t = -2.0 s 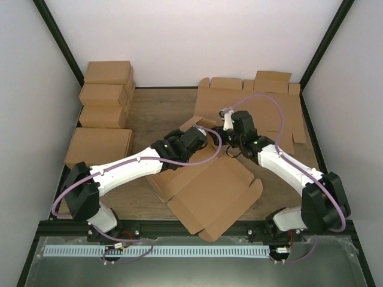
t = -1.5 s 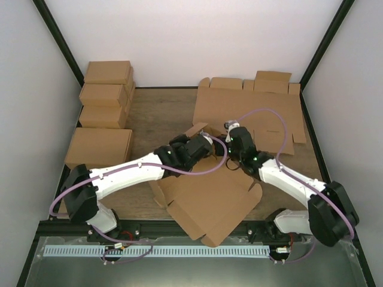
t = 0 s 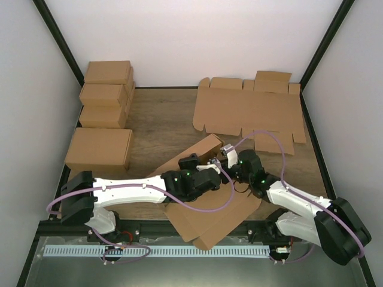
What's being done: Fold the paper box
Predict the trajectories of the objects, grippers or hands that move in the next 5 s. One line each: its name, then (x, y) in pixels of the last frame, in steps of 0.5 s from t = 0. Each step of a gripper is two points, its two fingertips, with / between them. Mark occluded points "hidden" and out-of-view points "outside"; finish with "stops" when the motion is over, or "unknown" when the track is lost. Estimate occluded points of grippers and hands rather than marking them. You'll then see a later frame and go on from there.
robot's left gripper: (194, 155)/(194, 155) (194, 156)/(195, 156) (194, 156)/(195, 156) (194, 156)/(194, 156) (194, 156)/(195, 157) (195, 158)/(195, 159) (205, 156)/(211, 171) (181, 116)/(200, 129) (184, 128)/(197, 132) (193, 136)/(203, 138) (195, 139)/(205, 141)
robot's right gripper: (206, 169)/(216, 163) (208, 173)/(219, 164) (223, 159)/(234, 154) (225, 156)/(238, 152) (214, 158)/(225, 150) (211, 154)/(219, 147) (211, 153)/(216, 149) (210, 154)/(215, 149) stops

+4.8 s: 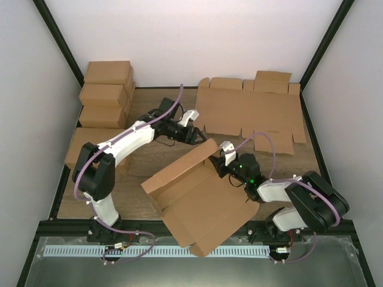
brown cardboard box: (201, 197) (202, 197) (202, 198) (201, 199) (202, 198) (203, 198) (202, 197) (201, 182) (197, 154) (197, 147) (184, 146)
robot's left gripper: (196, 138)/(205, 140) (195, 140)/(204, 141) (194, 141)/(203, 142) (193, 141)/(203, 143) (193, 141)/(203, 143) (193, 142)/(203, 144) (193, 143)/(203, 145) (177, 125)/(192, 129) (149, 122)/(168, 127) (147, 149)/(164, 151) (155, 140)/(156, 141)
robot's right gripper: (209, 156)/(213, 152) (212, 151)/(213, 151) (210, 152)/(211, 151) (206, 158)/(215, 151) (206, 158)/(216, 151) (212, 154)/(212, 153) (212, 156)/(217, 153) (219, 146)/(220, 146) (237, 135)/(238, 135) (237, 134)/(238, 135) (228, 135)/(237, 142)

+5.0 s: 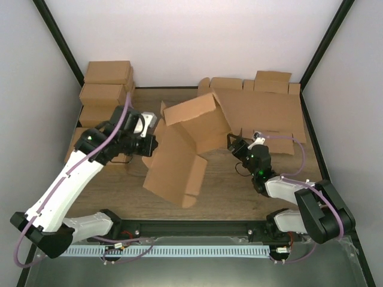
brown cardboard box: (184, 146) (178, 150) (178, 150) (177, 150) (176, 150) (176, 149) (177, 149) (177, 149) stops
robot's left gripper: (156, 144)/(156, 144) (153, 134)/(154, 134) (156, 138)/(159, 138) (151, 128)/(169, 130) (138, 106)/(156, 102) (150, 110)/(164, 108) (153, 115)/(167, 114) (154, 127)/(168, 129) (160, 131)/(169, 133) (161, 132)/(166, 134) (163, 133)/(165, 134)
robot's right gripper: (229, 134)/(238, 142) (223, 149)/(236, 149) (216, 150)/(233, 141) (211, 134)/(229, 123) (210, 133)/(228, 121) (209, 120)/(228, 109) (210, 128)/(230, 113) (212, 127)/(231, 107) (203, 131)/(215, 107) (200, 124)/(212, 98) (196, 114)/(211, 89)

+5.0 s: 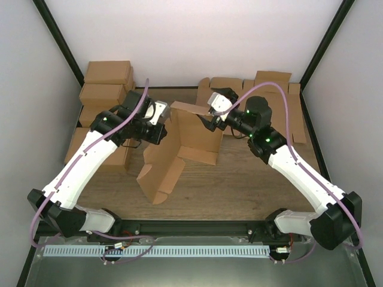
robot's left gripper: (164, 133)/(165, 133) (165, 133)/(167, 134) (163, 132)/(173, 136) (162, 123)/(175, 126) (146, 116)/(157, 114) (156, 117)/(157, 117) (163, 117)/(163, 117) (173, 111)/(173, 111) (179, 115)/(179, 115) (177, 114)/(178, 113) (165, 115)/(168, 114)
robot's right gripper: (197, 114)/(212, 89) (205, 100)/(223, 79) (204, 109)/(218, 87) (211, 116)/(228, 99) (228, 124)/(248, 117) (233, 132)/(238, 130) (227, 134)/(227, 134) (224, 123)/(224, 123) (222, 124)/(222, 124) (223, 123)/(223, 123) (232, 122)/(232, 121)

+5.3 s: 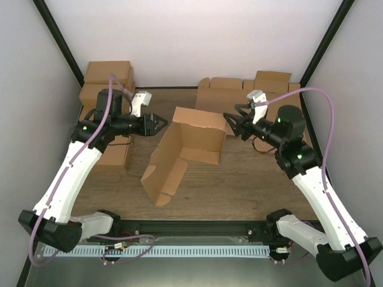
brown cardboard box: (183, 151) (183, 151) (183, 151) (182, 152) (181, 154) (181, 155) (182, 156) (184, 157) (185, 156) (186, 156) (190, 156)
robot's left gripper: (158, 121)/(167, 122) (157, 130)/(174, 138) (158, 130)/(180, 141) (162, 133)/(173, 138) (164, 133)/(166, 134) (163, 134)/(164, 135) (165, 135)/(166, 135) (168, 135)/(168, 135) (170, 135)/(170, 136) (171, 135)/(171, 136) (177, 136)/(178, 136)
robot's right gripper: (225, 114)/(235, 106) (206, 109)/(216, 93) (200, 120)/(211, 102) (201, 124)/(210, 108) (199, 131)/(207, 114) (200, 132)/(209, 116) (200, 139)/(209, 121) (201, 135)/(210, 115) (200, 140)/(208, 121) (203, 135)/(209, 120) (203, 130)/(206, 121)

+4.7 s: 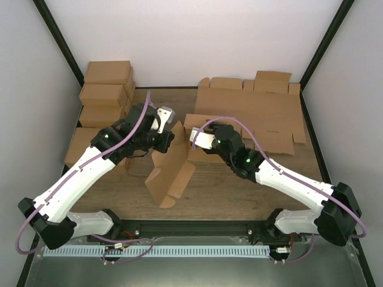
brown cardboard box: (187, 157) (193, 155) (196, 149) (190, 116) (193, 152) (191, 151) (191, 151) (191, 151) (191, 150) (193, 148) (194, 146)
robot's left gripper: (173, 136)/(173, 136) (181, 137)/(182, 137) (169, 120)/(185, 127) (133, 114)/(155, 120) (148, 154)/(167, 155) (152, 168)/(170, 166) (154, 177)/(170, 174) (156, 179)/(171, 175) (158, 179)/(171, 176) (148, 170)/(166, 165) (134, 150)/(152, 143)
robot's right gripper: (203, 134)/(207, 121) (204, 126)/(205, 120) (203, 116)/(203, 115) (221, 121)/(222, 121) (224, 164)/(228, 163) (216, 171)/(227, 169) (223, 175)/(225, 174) (221, 176)/(229, 175) (225, 179)/(226, 179) (214, 170)/(233, 170) (226, 142)/(246, 145)

